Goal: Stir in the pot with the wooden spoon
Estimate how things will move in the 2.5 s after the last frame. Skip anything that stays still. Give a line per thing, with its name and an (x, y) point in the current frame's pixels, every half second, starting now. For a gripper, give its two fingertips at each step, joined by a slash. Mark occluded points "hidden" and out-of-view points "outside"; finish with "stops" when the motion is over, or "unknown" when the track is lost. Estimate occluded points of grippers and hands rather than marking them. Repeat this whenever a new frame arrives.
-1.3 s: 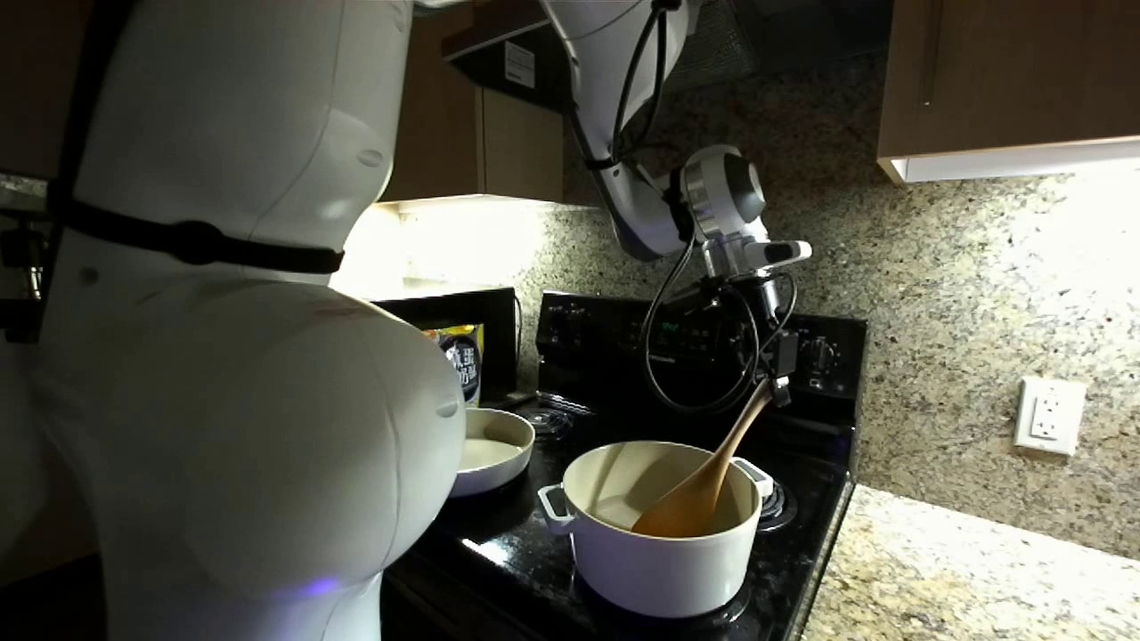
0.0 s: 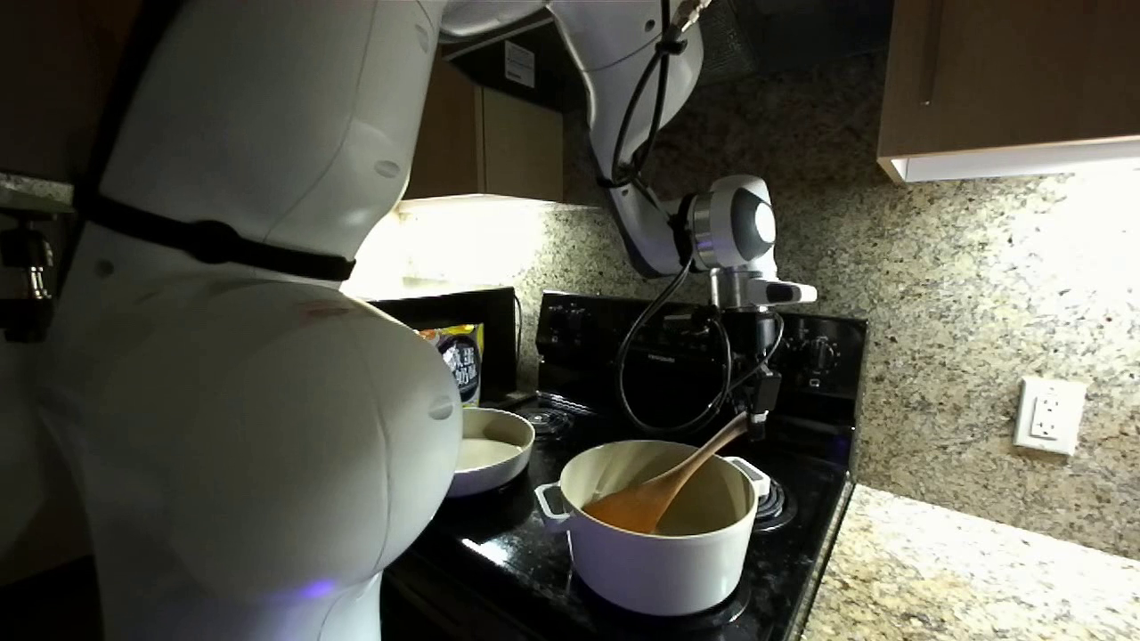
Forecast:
wooden spoon: (654, 493) (662, 494) (675, 506) stops
gripper: (758, 438)/(751, 435) (771, 453)/(765, 449) (772, 452)/(756, 440) (767, 445)/(748, 425) (777, 448)/(744, 421) (785, 446)/(746, 418)

